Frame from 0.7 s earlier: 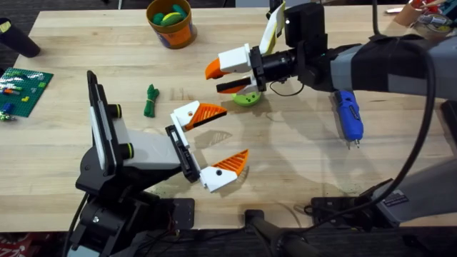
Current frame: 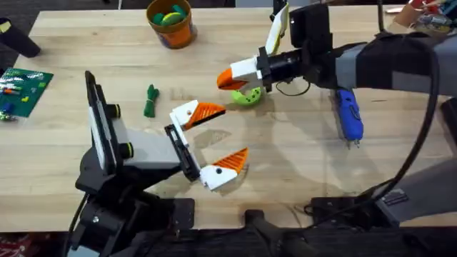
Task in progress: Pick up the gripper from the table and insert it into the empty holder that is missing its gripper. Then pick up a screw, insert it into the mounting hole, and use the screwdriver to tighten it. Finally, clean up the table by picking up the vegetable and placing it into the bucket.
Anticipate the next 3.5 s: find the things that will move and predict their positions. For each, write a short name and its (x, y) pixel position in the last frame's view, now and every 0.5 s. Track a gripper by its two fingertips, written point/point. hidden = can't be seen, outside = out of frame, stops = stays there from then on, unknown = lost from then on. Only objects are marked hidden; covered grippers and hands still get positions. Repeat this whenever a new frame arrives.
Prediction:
orange ribbed gripper finger: (204, 114) (204, 113) (200, 110) (193, 106) (194, 106) (196, 108) (193, 106) (190, 104)
left gripper: (226, 110)/(248, 148) (226, 109)/(247, 147) (221, 105)/(245, 141) (212, 99)/(241, 131) (214, 100)/(242, 133) (215, 101)/(243, 134) (212, 99)/(241, 132) (208, 96)/(239, 128)
right gripper: (218, 85)/(219, 88) (216, 81)/(222, 91) (212, 88)/(219, 99) (206, 101)/(213, 109) (206, 101)/(213, 108) (208, 104)/(211, 107) (202, 99)/(207, 104) (199, 98)/(205, 104)

